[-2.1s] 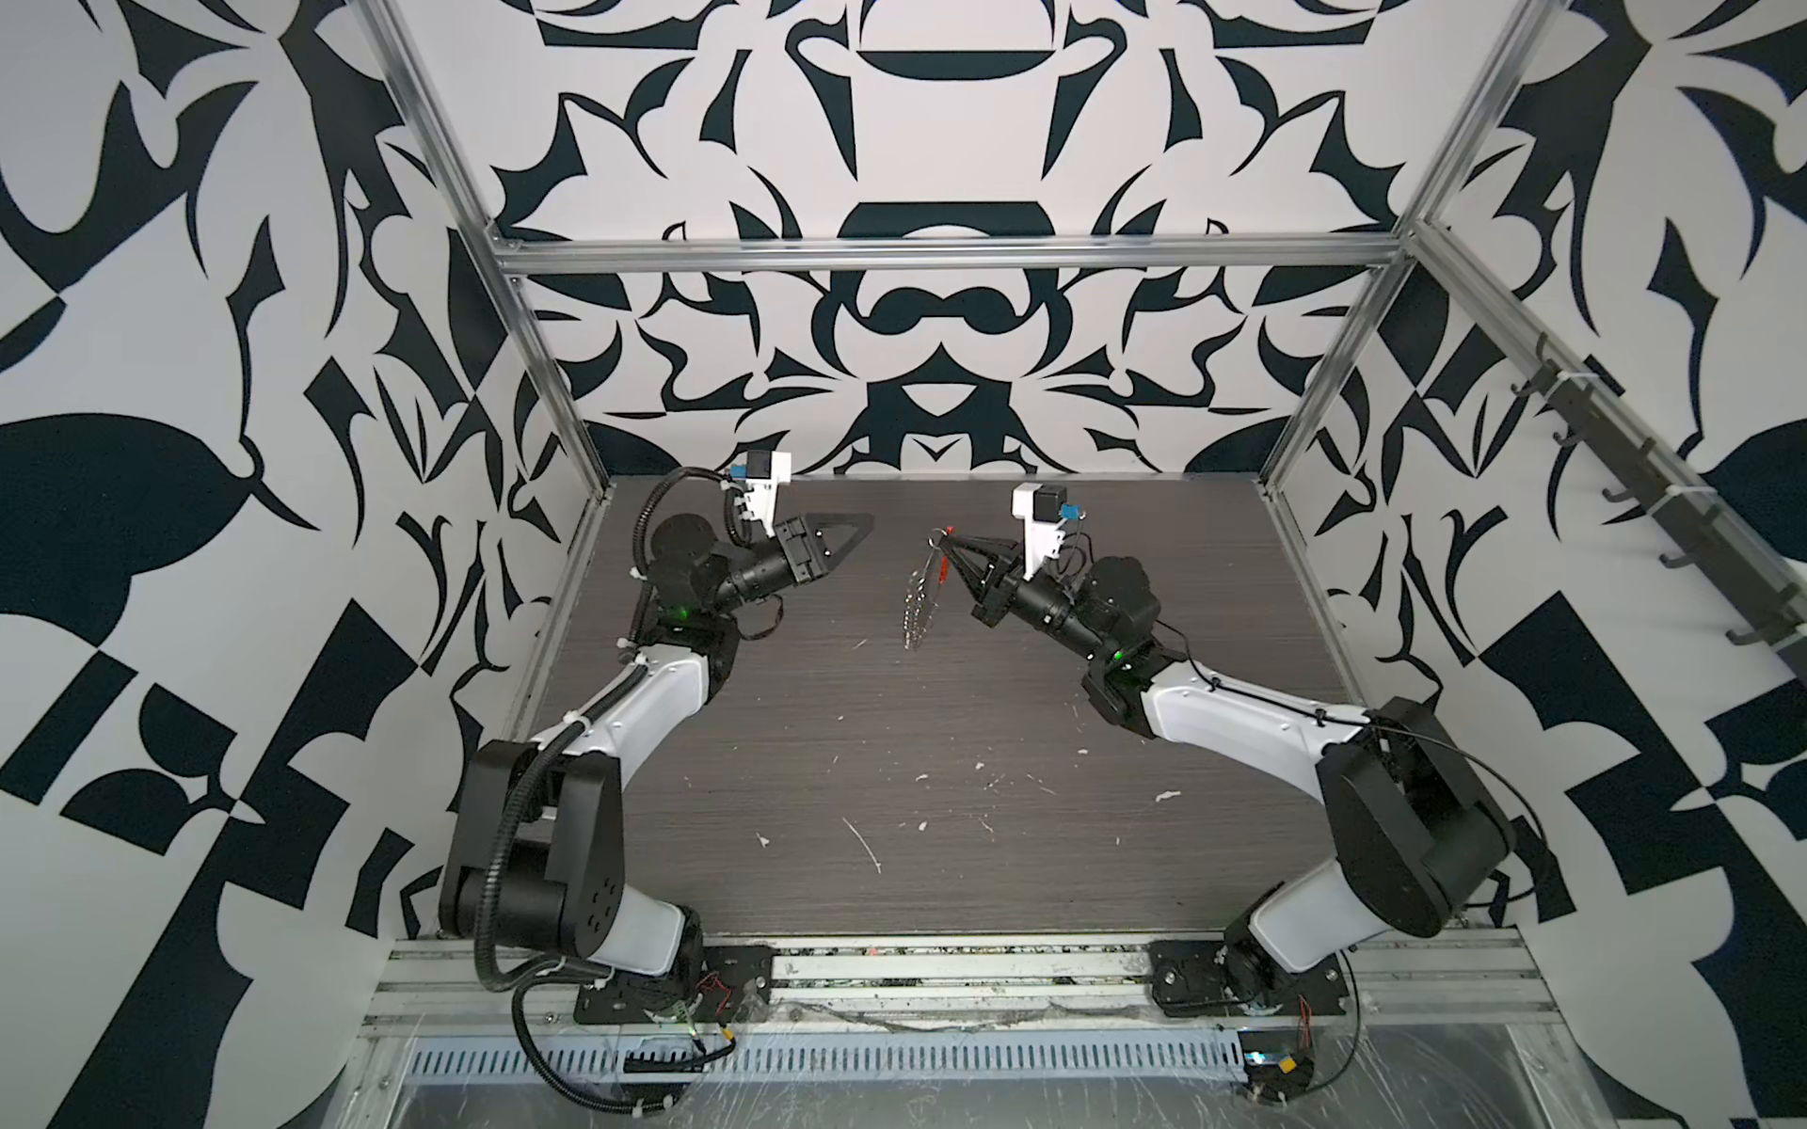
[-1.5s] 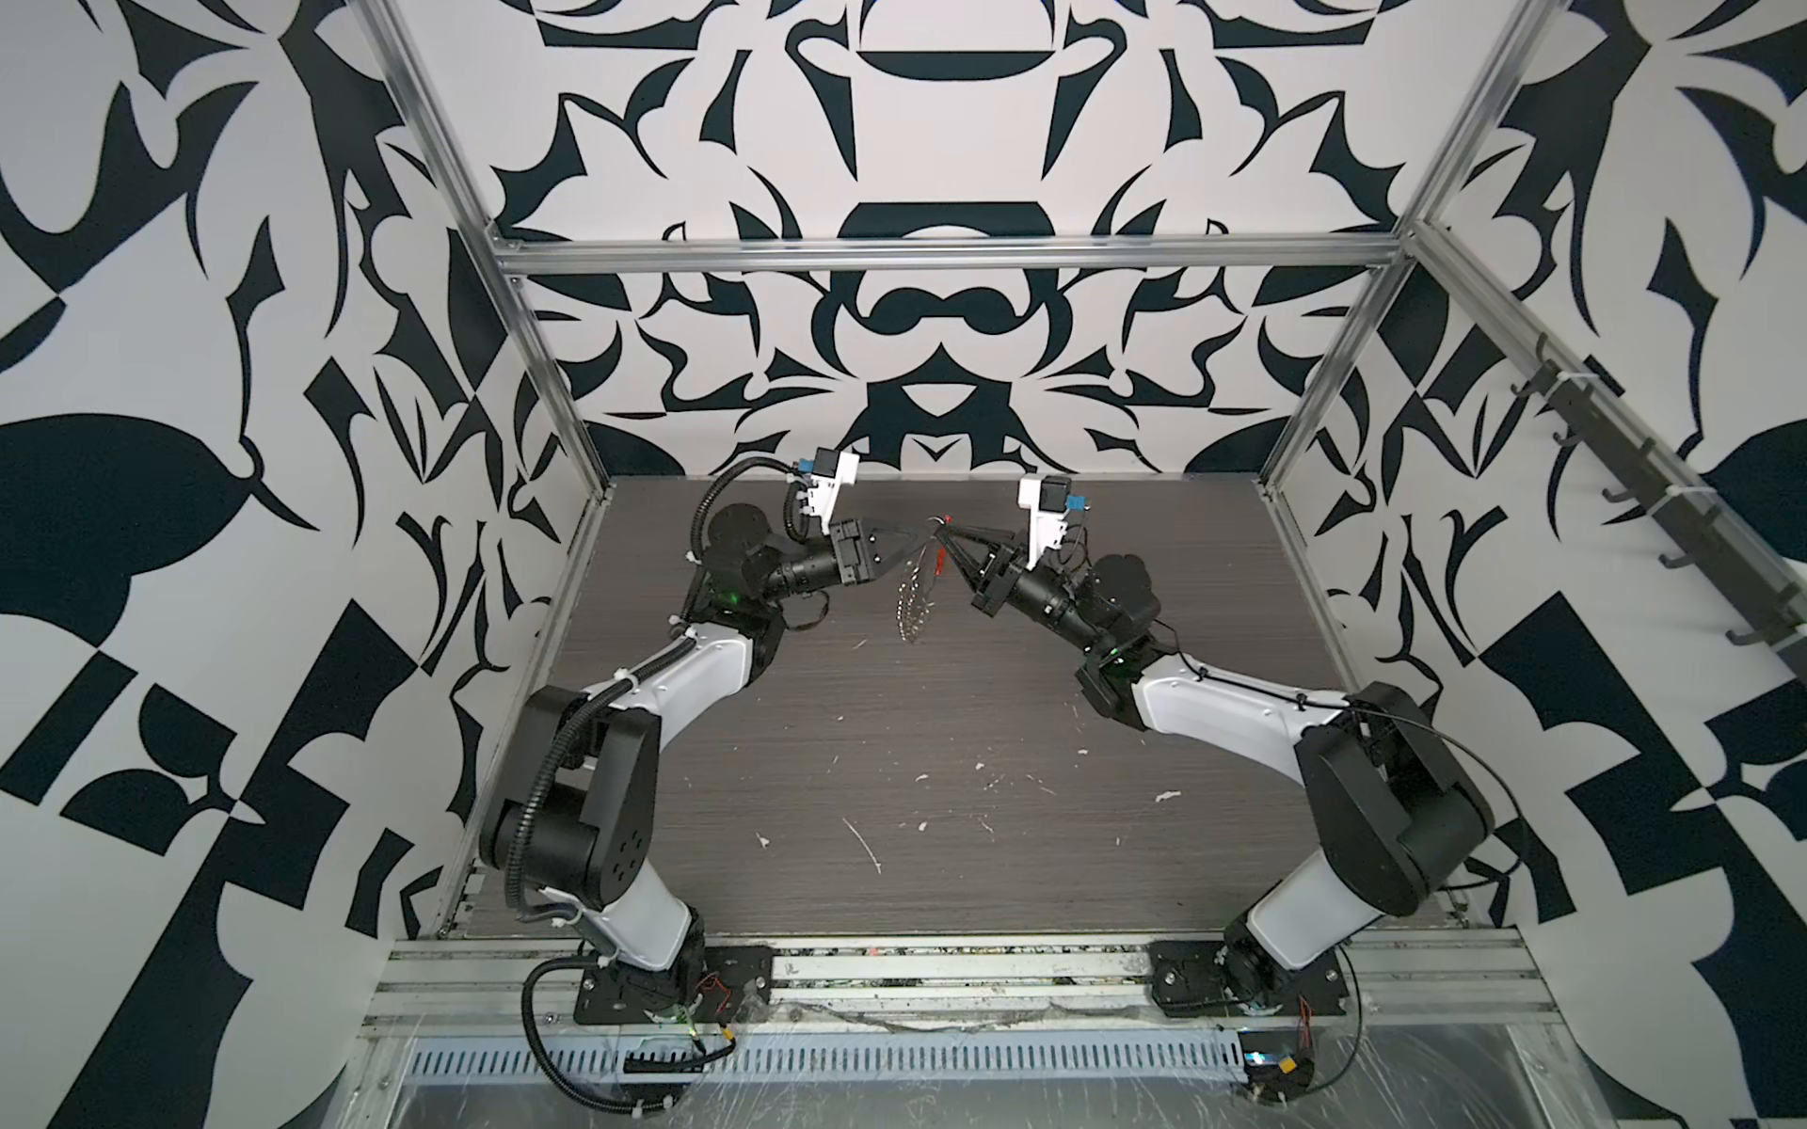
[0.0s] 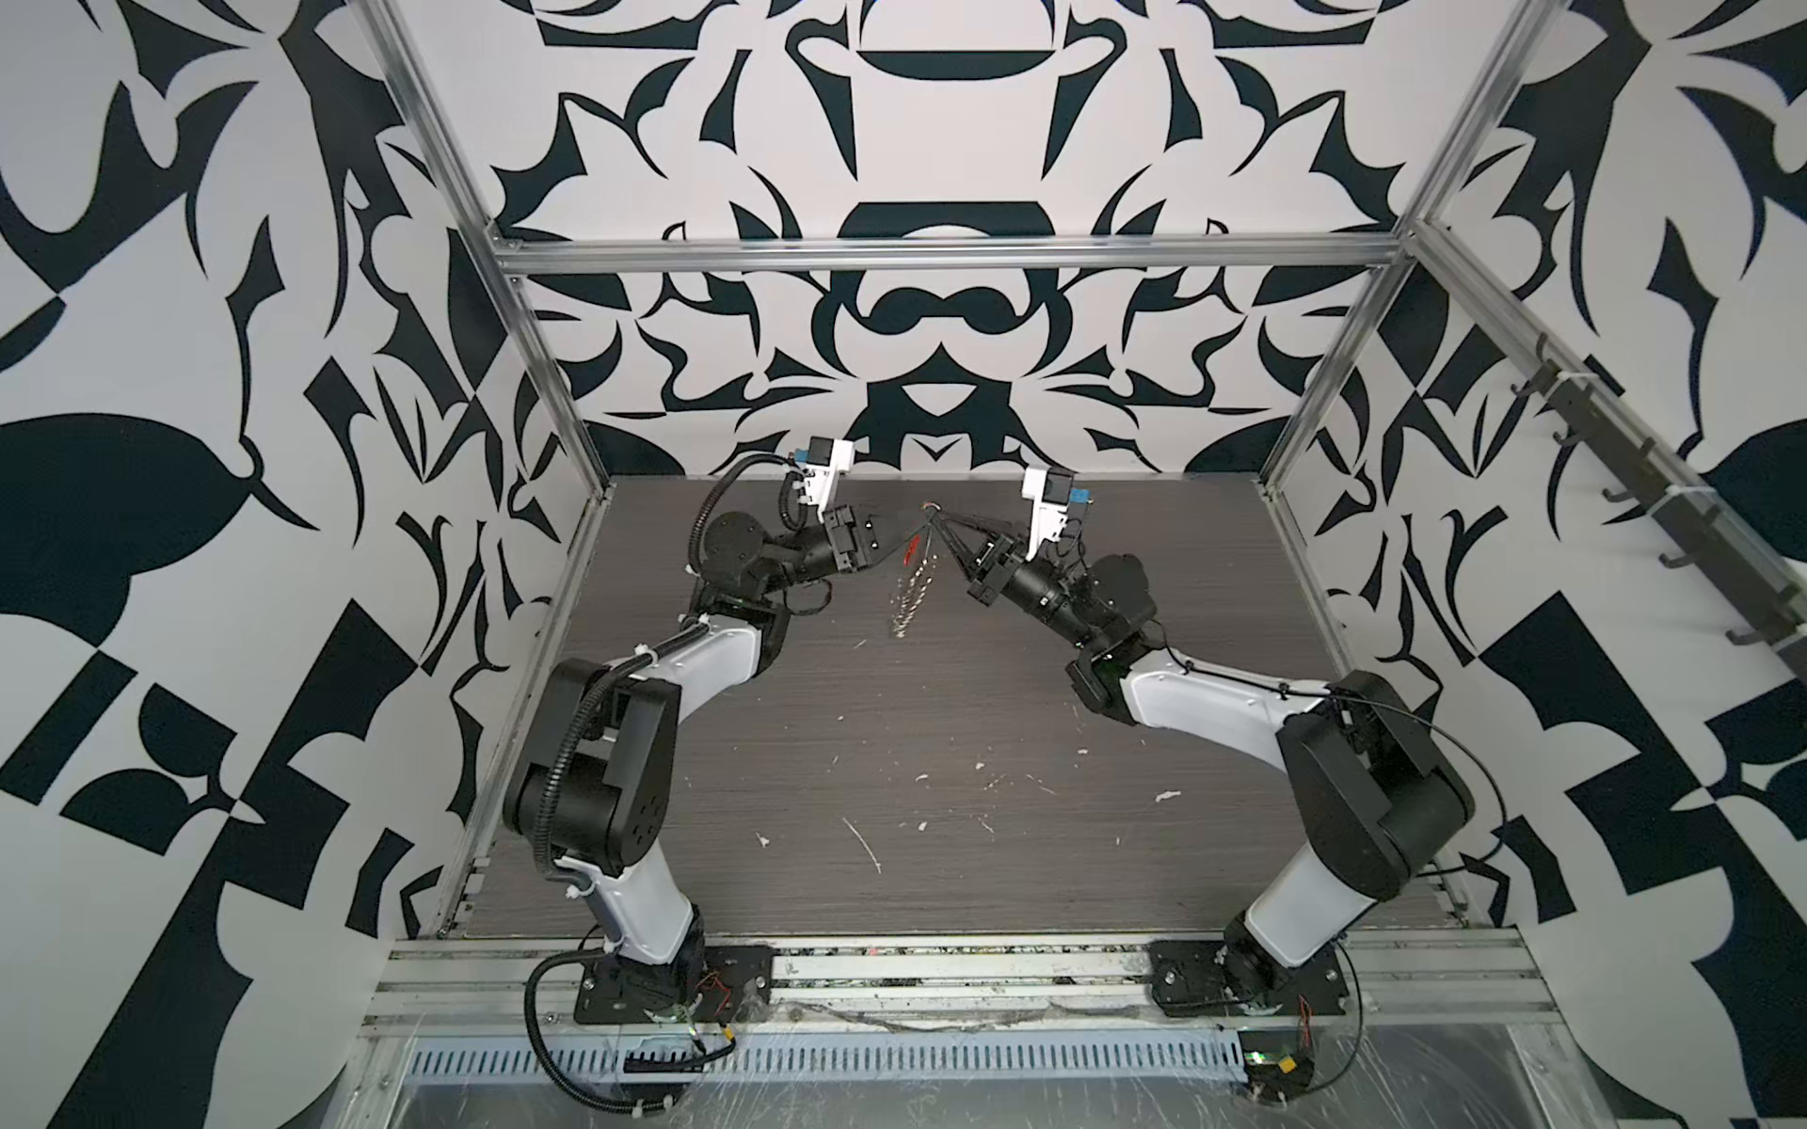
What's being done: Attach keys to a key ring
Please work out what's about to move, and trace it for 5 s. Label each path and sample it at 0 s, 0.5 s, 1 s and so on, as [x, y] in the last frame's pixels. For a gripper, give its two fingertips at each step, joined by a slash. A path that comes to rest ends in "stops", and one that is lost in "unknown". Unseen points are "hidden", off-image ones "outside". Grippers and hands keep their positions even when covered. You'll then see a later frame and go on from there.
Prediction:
large metal key ring: [915, 573] [946, 562] [932, 596] [928, 627] [925, 659] [930, 658] [933, 653] [934, 655] [938, 655] [942, 655] [944, 641]
key with red tag: [912, 545] [937, 505] [940, 548] [915, 600] [891, 653] [896, 629] [911, 598] stops
left gripper: [920, 511]/[920, 531] [923, 511]/[923, 528] [929, 539]/[929, 556] [928, 573]/[928, 585] [927, 607]/[927, 615] [928, 614]/[928, 620] [931, 610]/[931, 615] [933, 611]/[933, 617] [935, 614]/[935, 620] [937, 617]/[937, 623] [941, 601]/[941, 606]
right gripper: [932, 508]/[932, 514] [935, 511]/[935, 517] [943, 536]/[943, 542] [1012, 590]/[1012, 598] [1082, 644]/[1082, 655] [1099, 646]/[1101, 659] [1091, 644]/[1094, 655] [1089, 649]/[1091, 658] [1087, 644]/[1088, 653] [1085, 640]/[1085, 648] [1066, 622]/[1066, 630]

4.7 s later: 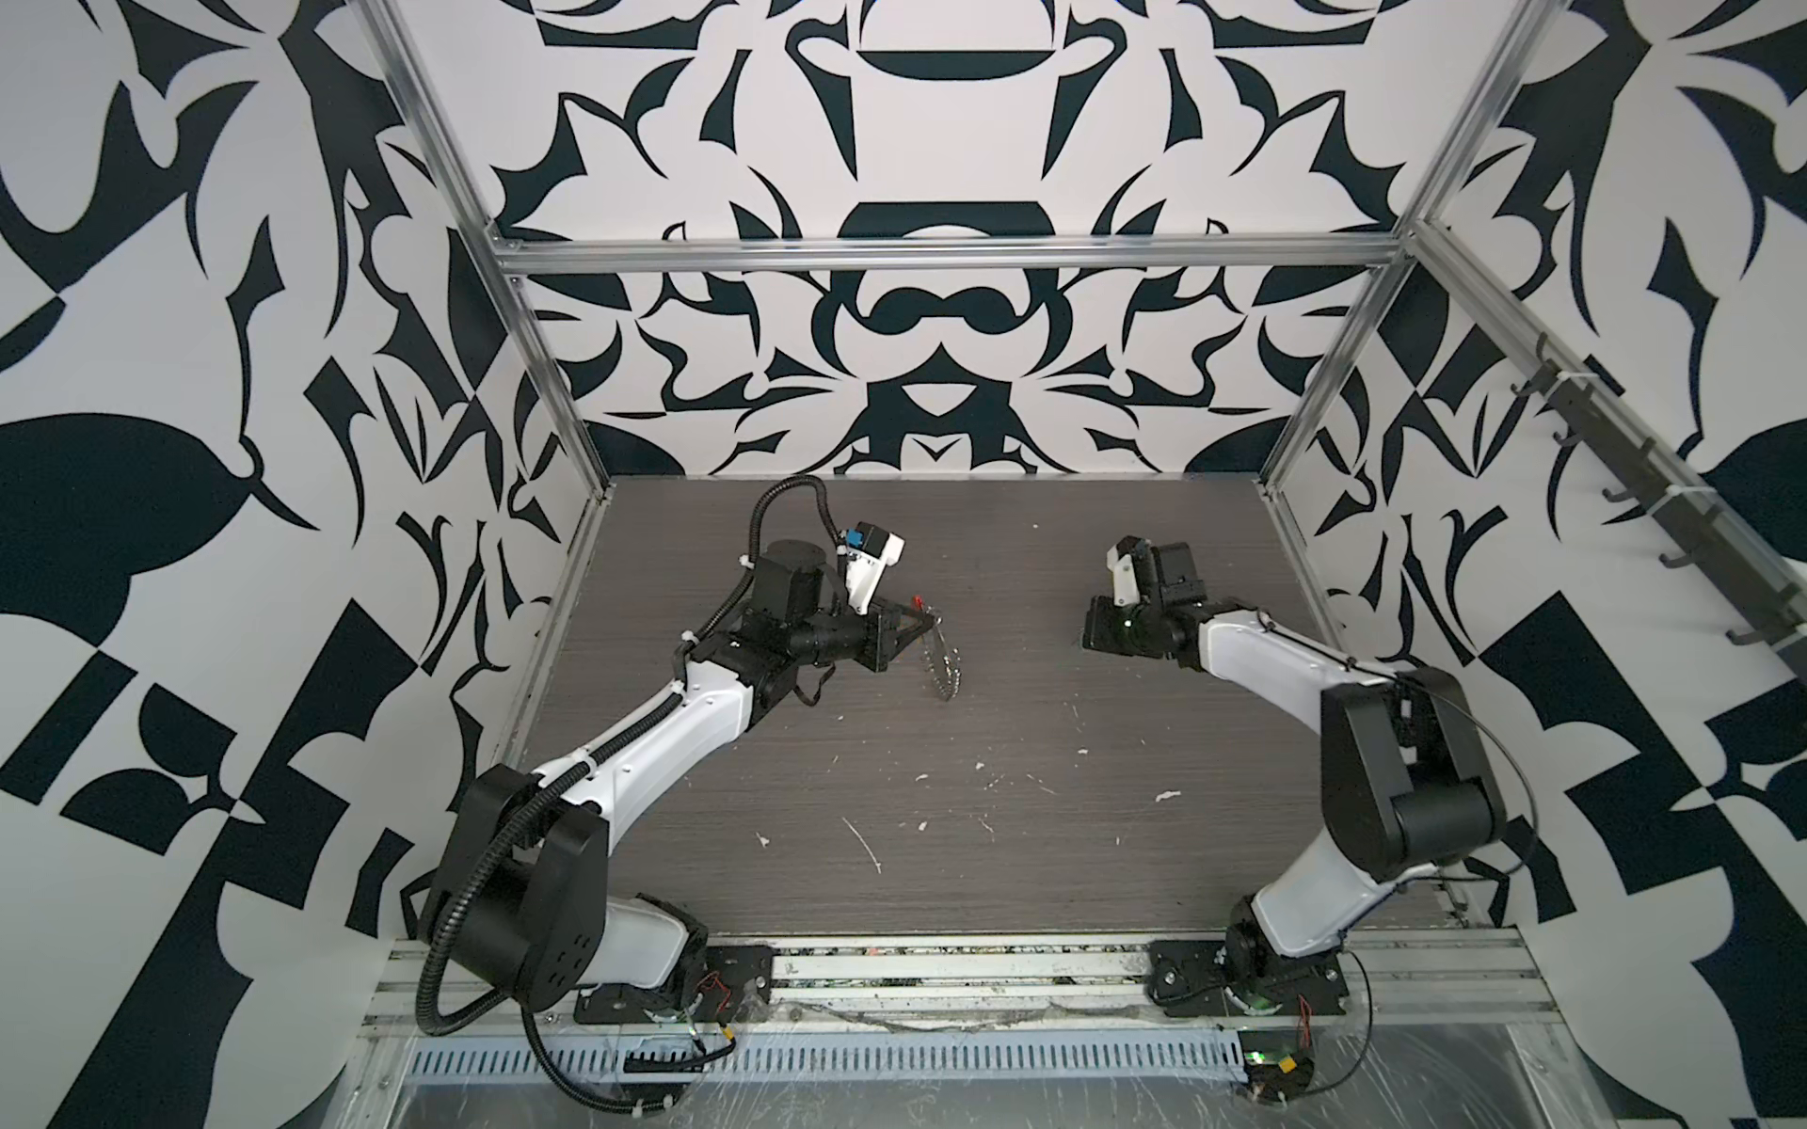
large metal key ring: [943, 655] [945, 629] [948, 604] [947, 599] [950, 584] [961, 581] [959, 591] [953, 577] [954, 576] stops
key with red tag: [920, 607] [917, 597] [913, 587] [912, 588] [933, 545] [962, 541] [956, 557] [954, 525] [954, 519] [953, 531] [949, 558]
key with green tag: hidden hidden [1002, 587] [995, 570] [982, 556] stops
left gripper: [937, 618]/[937, 624] [944, 585]/[944, 591] [950, 553]/[950, 558] [955, 544]/[955, 549] stops
right gripper: [1084, 638]/[1084, 646] [1050, 609]/[1050, 616] [1016, 580]/[1016, 586] [996, 551]/[996, 557] [983, 534]/[983, 540] [974, 531]/[974, 536] [960, 533]/[960, 538] stops

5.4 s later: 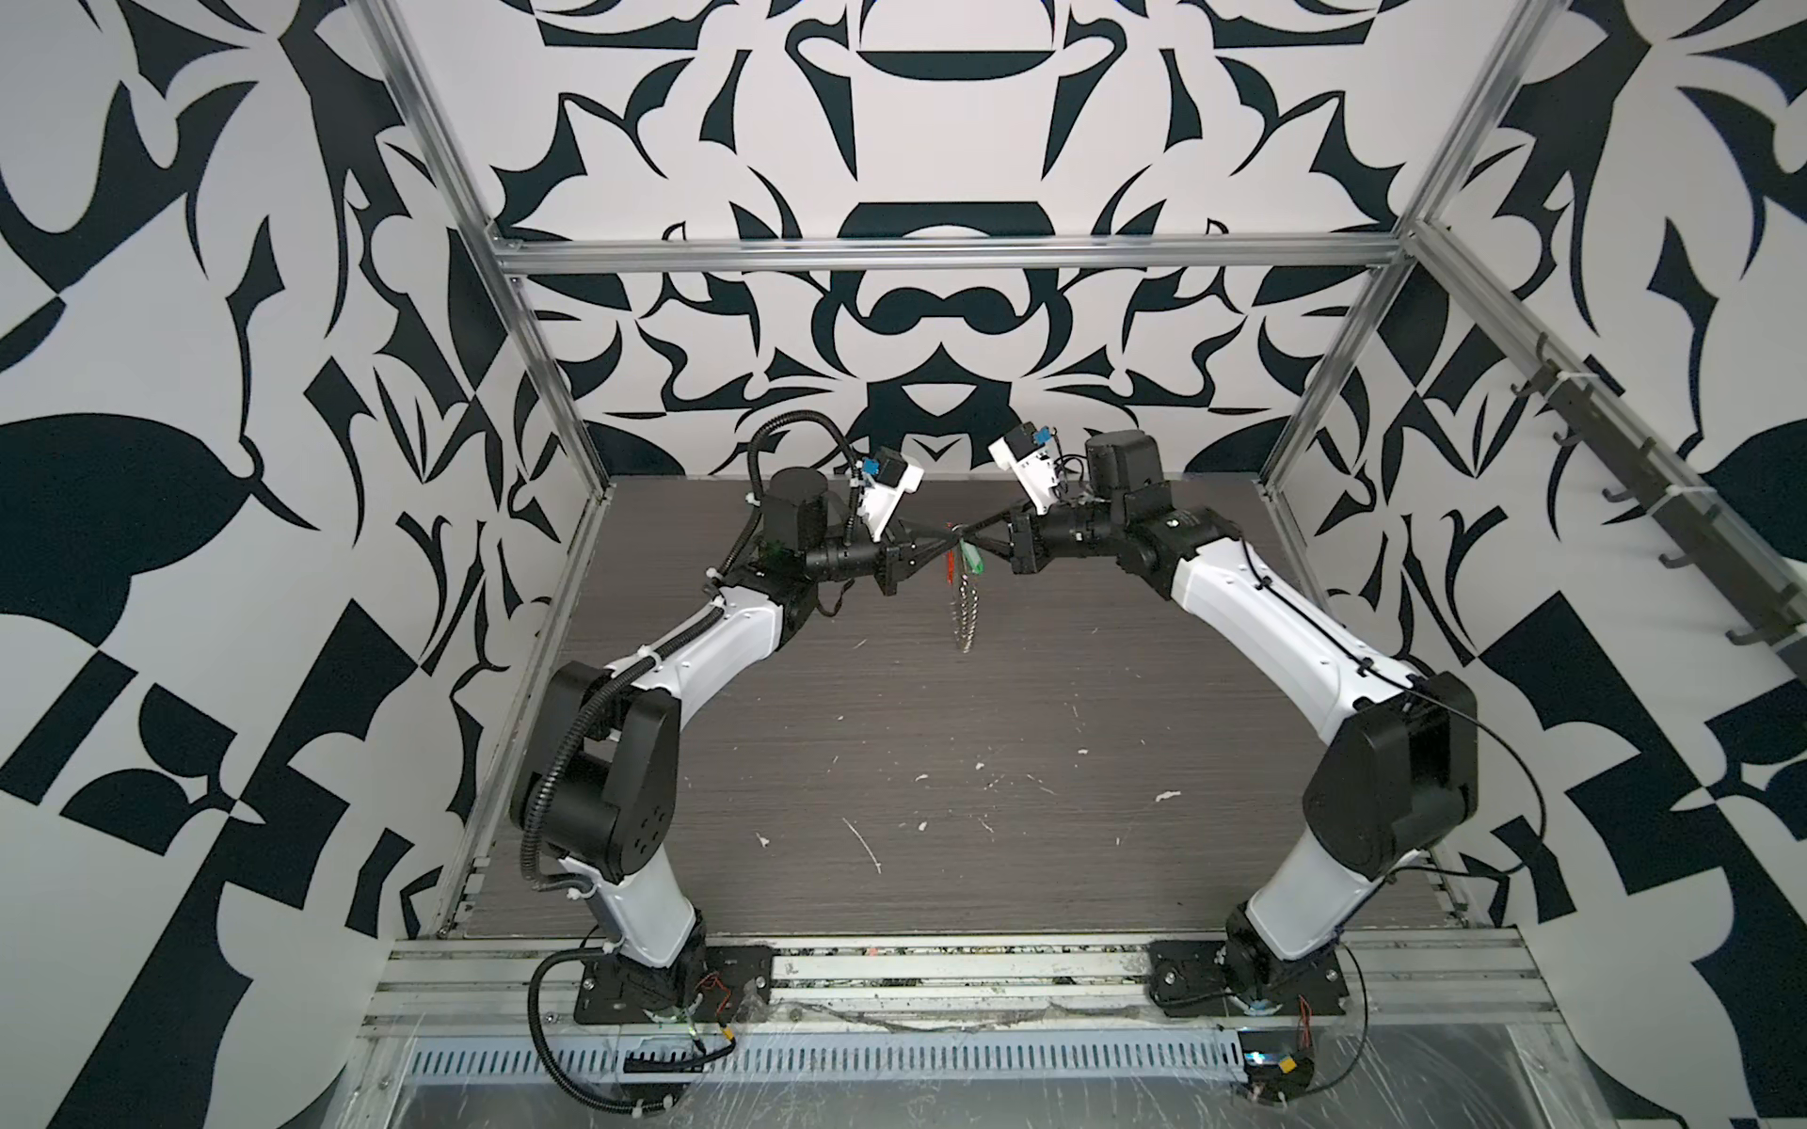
key with red tag: [952, 562] [957, 528] [954, 531] [950, 570] [930, 572] [935, 570] [949, 547] [955, 535] [943, 545] [921, 546] [936, 528]
left gripper: [957, 536]/[957, 542] [960, 536]/[960, 542] [968, 539]/[968, 545] [971, 539]/[971, 545] [966, 542]/[966, 548] [966, 542]/[966, 548] [962, 535]/[962, 541] [964, 523]/[964, 528] [974, 505]/[974, 511] [964, 502]/[964, 508] [946, 500]/[946, 505]
right gripper: [960, 528]/[960, 533] [978, 522]/[978, 528] [988, 525]/[988, 531] [976, 533]/[976, 539] [966, 533]/[966, 539] [966, 533]/[966, 539] [969, 530]/[969, 536] [984, 521]/[984, 527] [1011, 505]/[1011, 514] [994, 484]/[994, 492] [963, 496]/[963, 504]

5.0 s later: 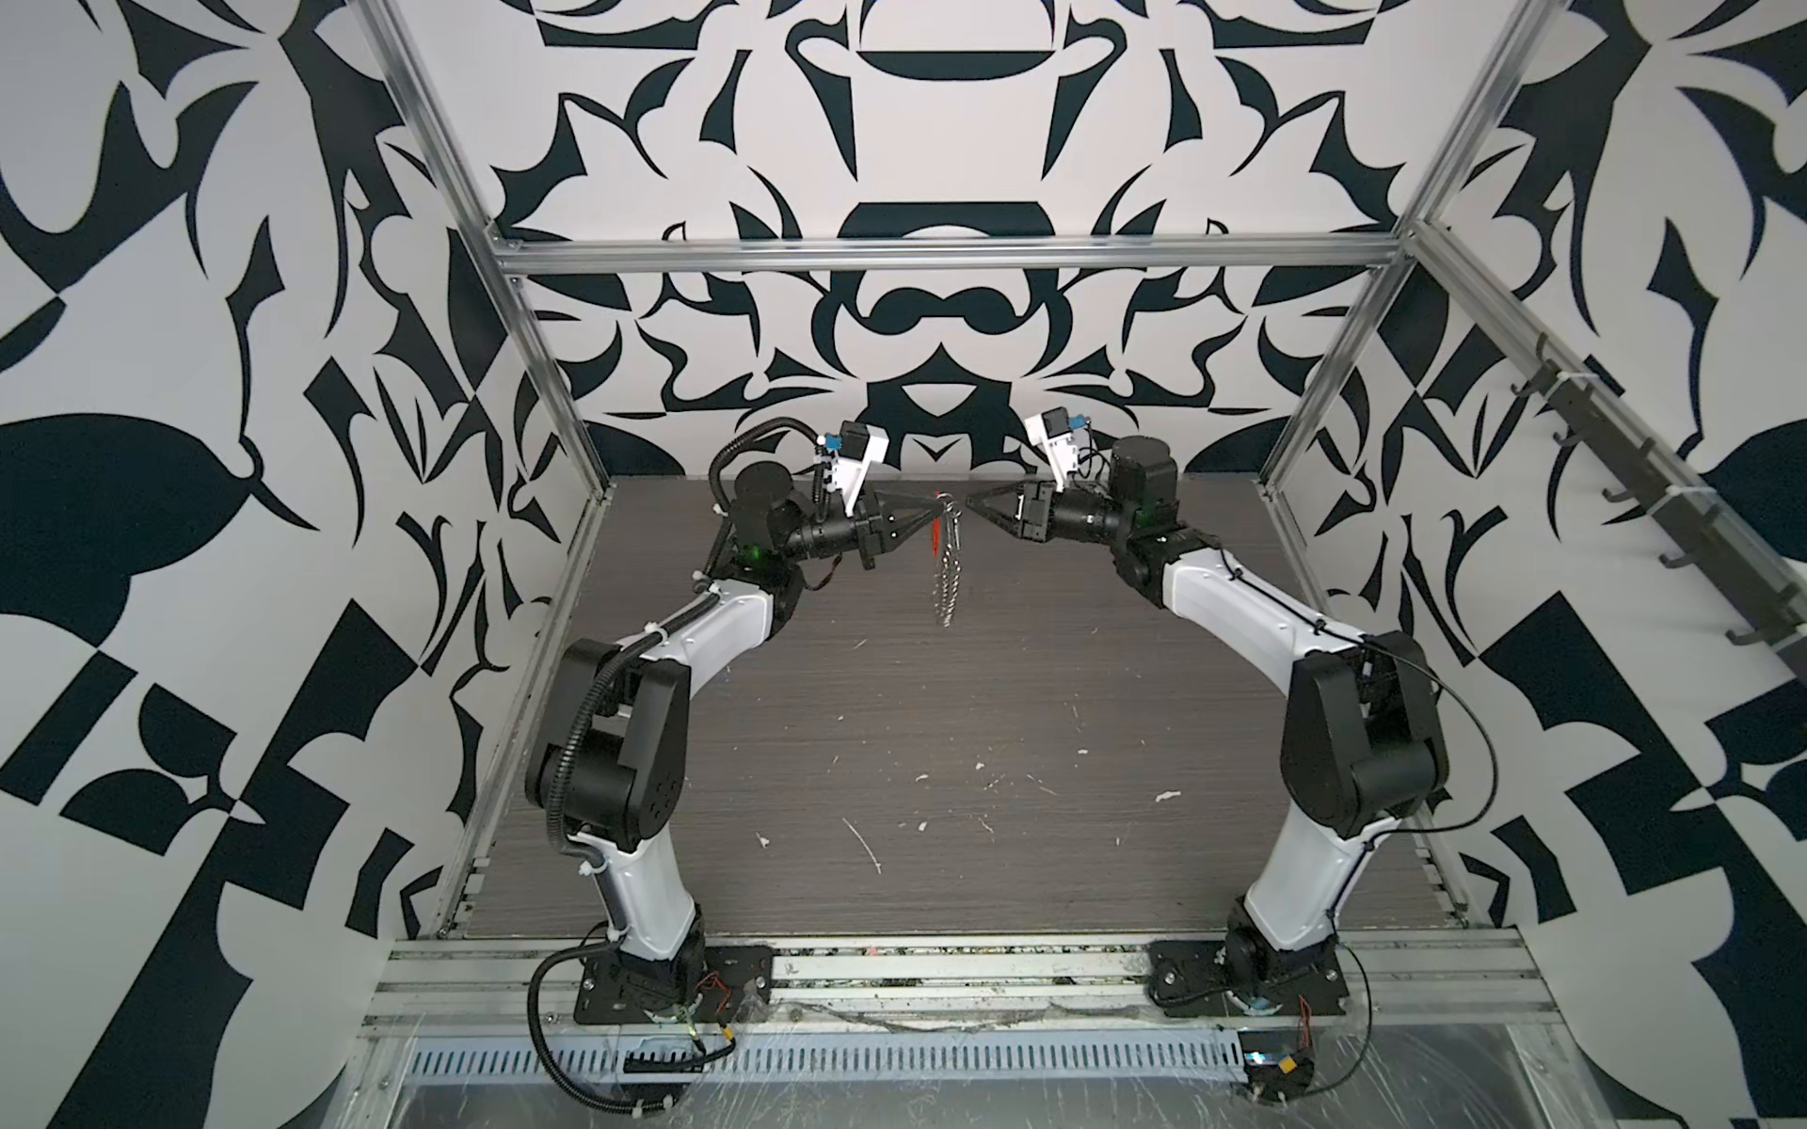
key with red tag: [935, 531] [954, 494] [945, 507] [938, 520] [950, 512] [943, 517] [957, 526] [966, 556] [960, 559] [946, 564] [923, 556]
key with green tag: [954, 528] [954, 525] [957, 522] [957, 518] [956, 514] [954, 520] [964, 530] [957, 553] [946, 562] stops
left gripper: [946, 500]/[946, 505] [949, 500]/[949, 505] [947, 494]/[947, 500] [946, 487]/[946, 493] [946, 483]/[946, 489] [941, 486]/[941, 493] [923, 499]/[922, 510] [937, 522]/[935, 533] stops
right gripper: [963, 497]/[963, 505] [963, 483]/[963, 494] [955, 483]/[957, 495] [949, 482]/[954, 495] [948, 477]/[951, 489] [948, 482]/[950, 493] [956, 500]/[956, 508] [952, 525]/[952, 533] [943, 533]/[943, 539] [935, 531]/[935, 536] [932, 522]/[932, 528]

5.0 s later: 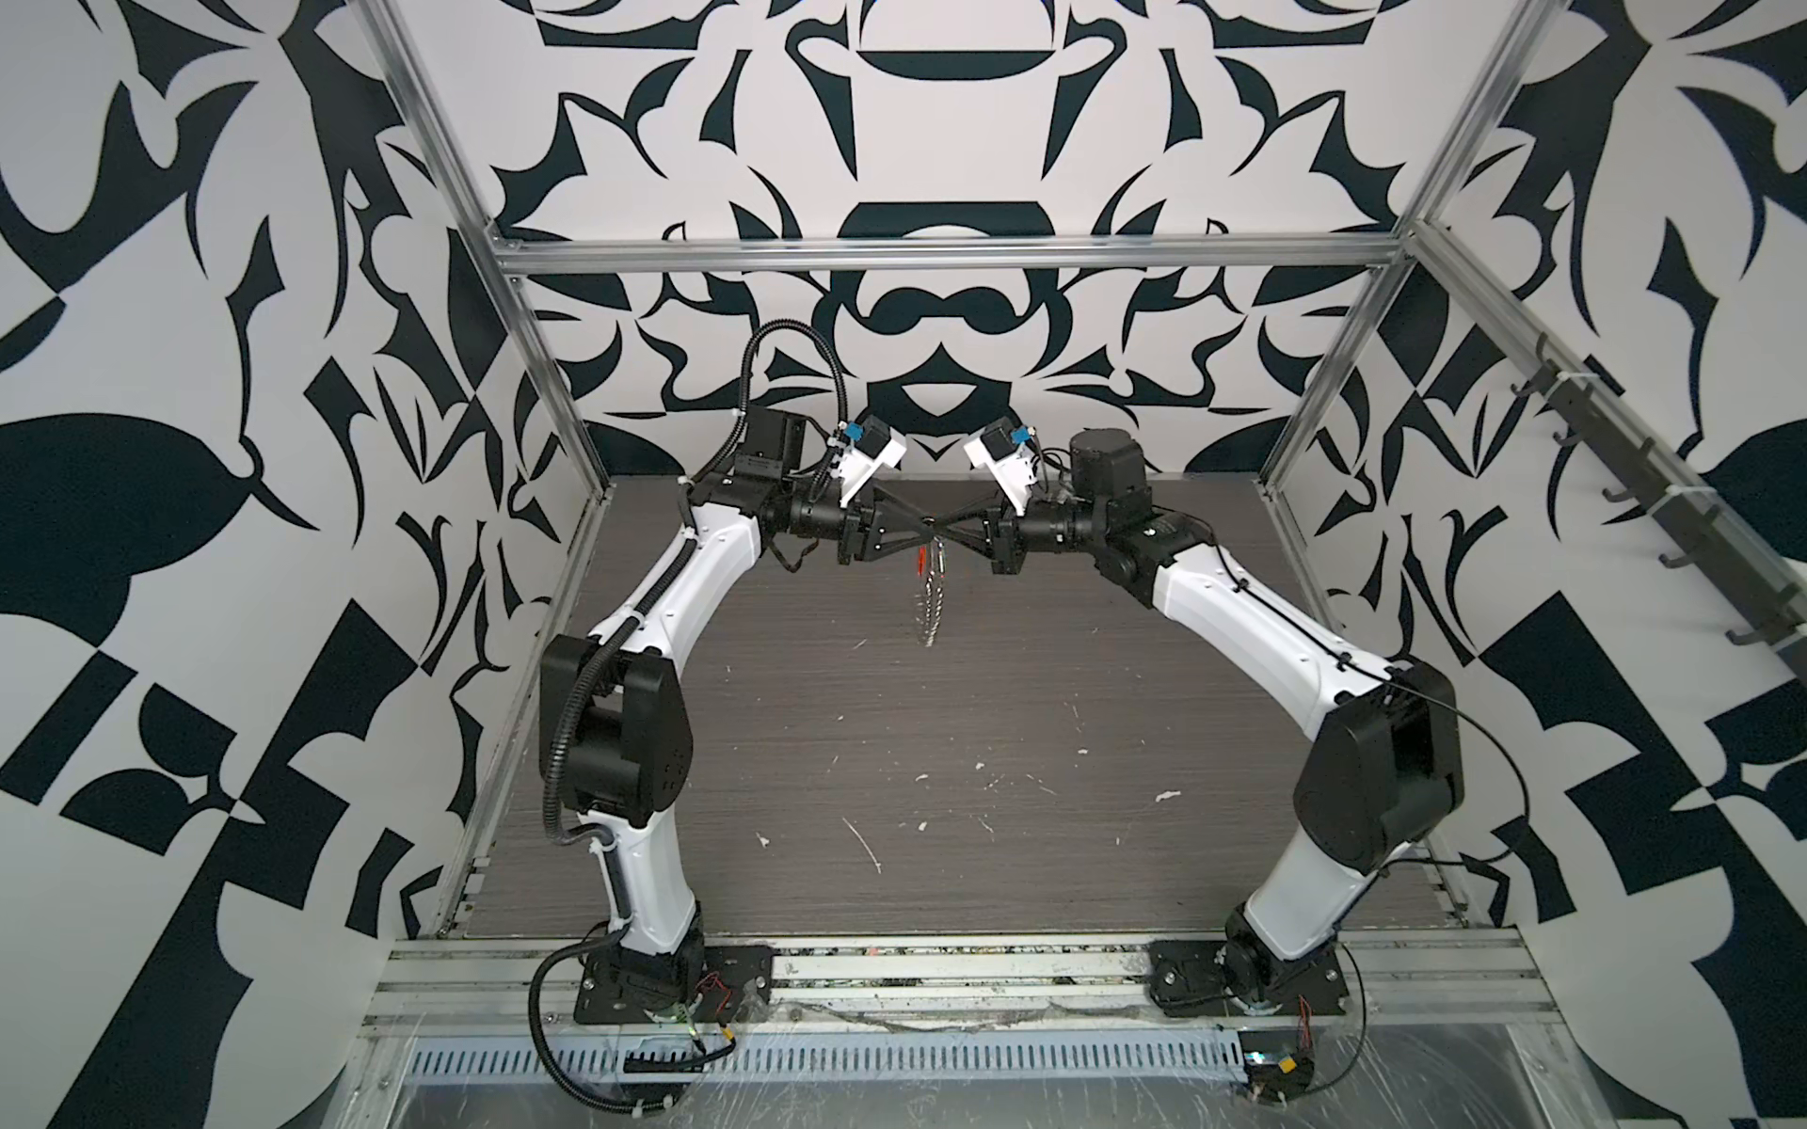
large metal key ring: [935, 584] [926, 576] [936, 583] [937, 566] [935, 559] [932, 554] [927, 546] [922, 538] [917, 537] [923, 555] [927, 569]
key with red tag: [923, 556] [932, 550] [937, 548] [936, 525] [940, 525] [942, 518] [947, 504] [951, 491] [938, 490] [934, 514] [938, 533]
left gripper: [937, 525]/[935, 536] [935, 522]/[935, 531] [936, 526]/[936, 532] [940, 510]/[940, 516] [940, 496]/[940, 501] [940, 491]/[940, 496] [939, 484]/[939, 490] [938, 478]/[938, 484] [934, 483]/[934, 489] [927, 498]/[927, 503] [923, 511]/[923, 517]
right gripper: [932, 522]/[932, 528] [932, 522]/[932, 528] [955, 502]/[955, 512] [969, 488]/[969, 503] [946, 506]/[947, 523] [943, 501]/[945, 518] [941, 504]/[943, 521] [940, 507]/[941, 524] [948, 504]/[948, 515] [959, 496]/[960, 506] [931, 503]/[935, 517]

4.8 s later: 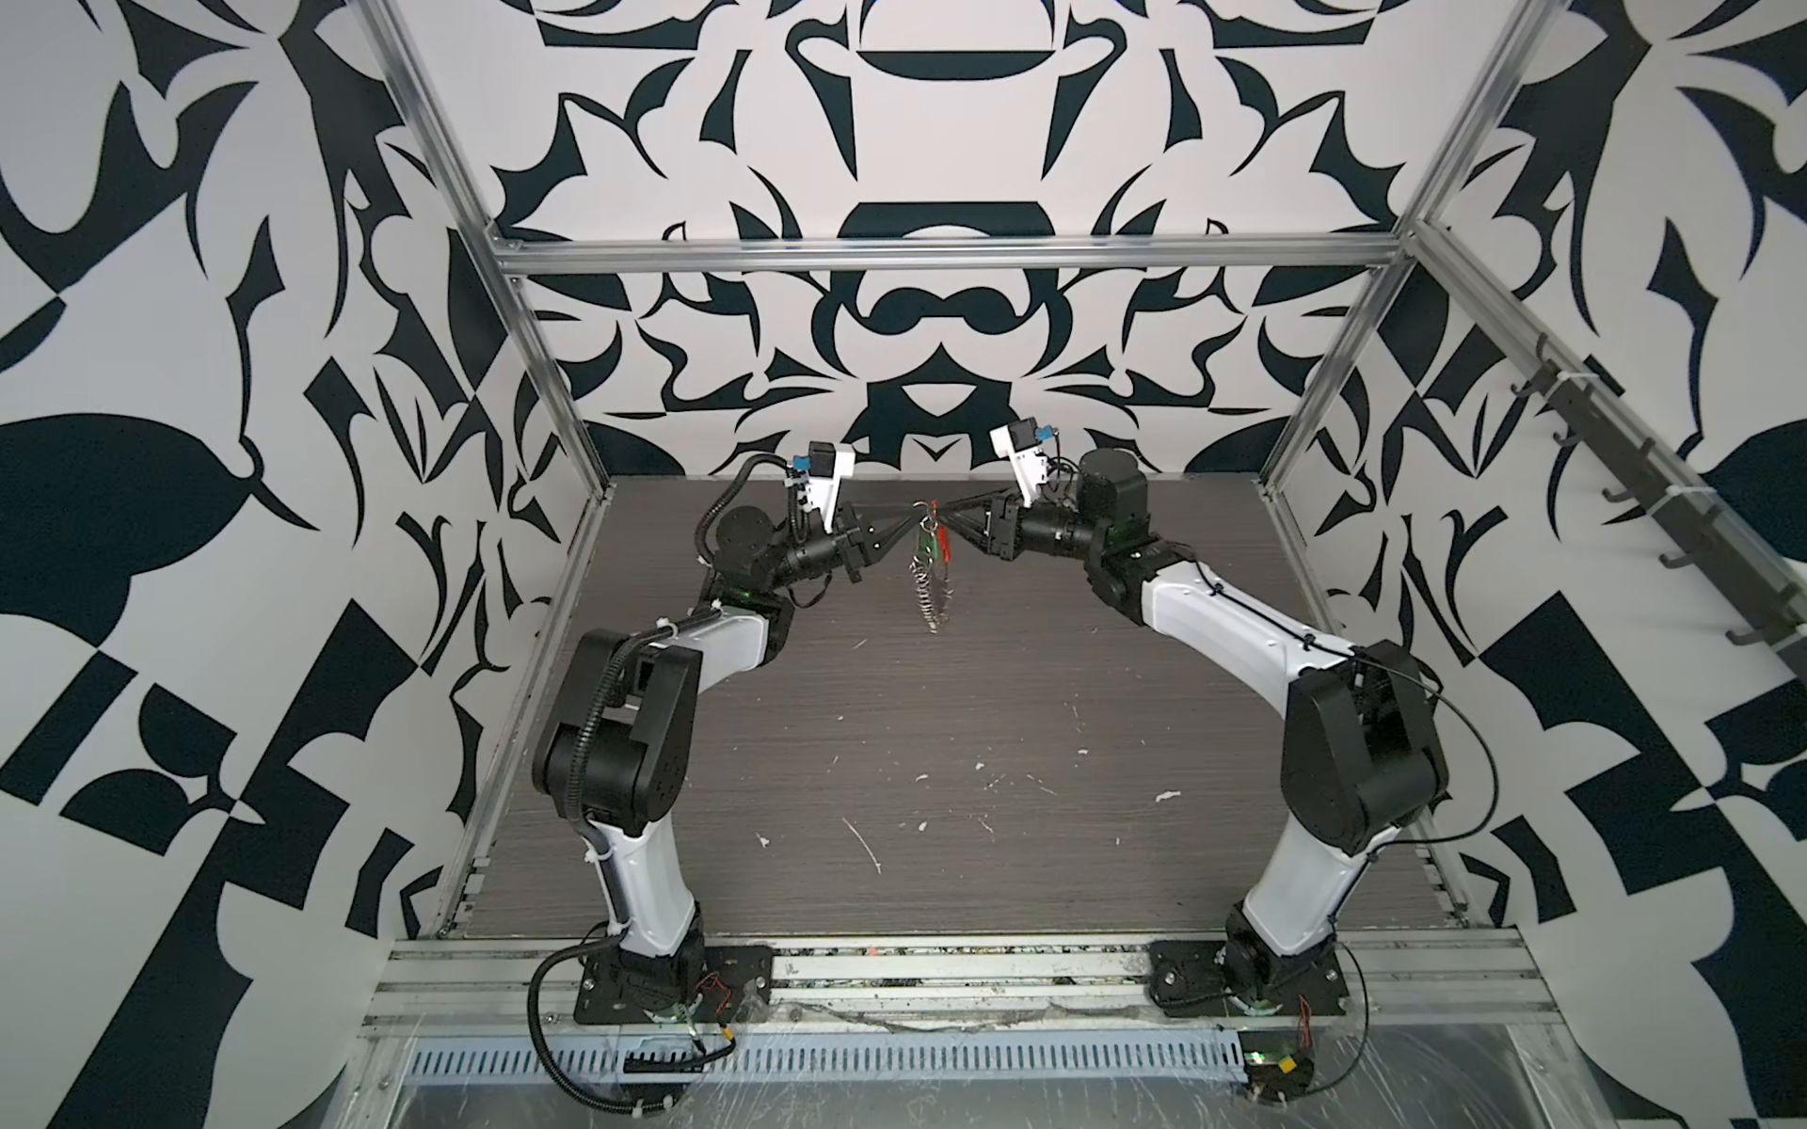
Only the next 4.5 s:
key with red tag: [943, 536] [929, 528] [923, 521] [922, 522] [923, 526] [923, 528] [940, 562] [915, 567] [903, 570] [891, 572]
left gripper: [923, 511]/[923, 517] [923, 511]/[923, 517] [921, 500]/[921, 506] [919, 497]/[919, 502] [918, 498]/[918, 505] [920, 502]/[920, 511] [912, 502]/[912, 511] [912, 545]/[909, 559] stops
right gripper: [935, 505]/[937, 519] [923, 500]/[929, 514] [923, 497]/[927, 509] [922, 494]/[924, 508] [921, 495]/[923, 510] [923, 505]/[923, 514] [920, 536]/[920, 542] stops

